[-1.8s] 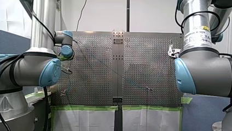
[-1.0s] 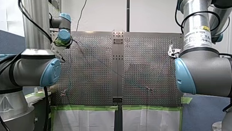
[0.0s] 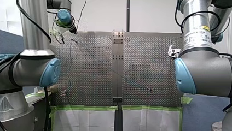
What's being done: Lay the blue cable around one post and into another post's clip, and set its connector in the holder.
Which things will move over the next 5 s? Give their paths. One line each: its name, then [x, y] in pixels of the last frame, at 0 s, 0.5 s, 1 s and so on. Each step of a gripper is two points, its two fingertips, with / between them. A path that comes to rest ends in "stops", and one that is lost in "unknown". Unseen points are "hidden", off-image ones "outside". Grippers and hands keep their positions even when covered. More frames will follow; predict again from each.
left gripper: [76, 34]/[76, 29] [79, 28]/[78, 23] [82, 22]/[80, 17] [80, 21]/[79, 16] [78, 27]/[77, 22] [76, 31]/[76, 26] [75, 32]/[75, 27] [74, 33]/[74, 28] [72, 35]/[72, 30] stops

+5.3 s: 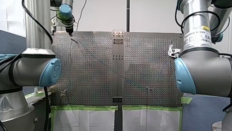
left gripper: [71, 36]/[71, 31] [76, 37]/[75, 31] [88, 43]/[87, 37] [94, 58]/[93, 52] [100, 74]/[99, 68] [99, 83]/[98, 76] [95, 89]/[94, 81] [91, 92]/[89, 83] [91, 89]/[89, 80] [92, 83]/[90, 74] [93, 77]/[90, 69]

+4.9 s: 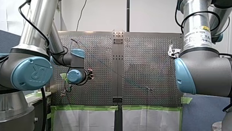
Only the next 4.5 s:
left gripper: [93, 78]/[90, 70] [93, 74]/[90, 66] stops

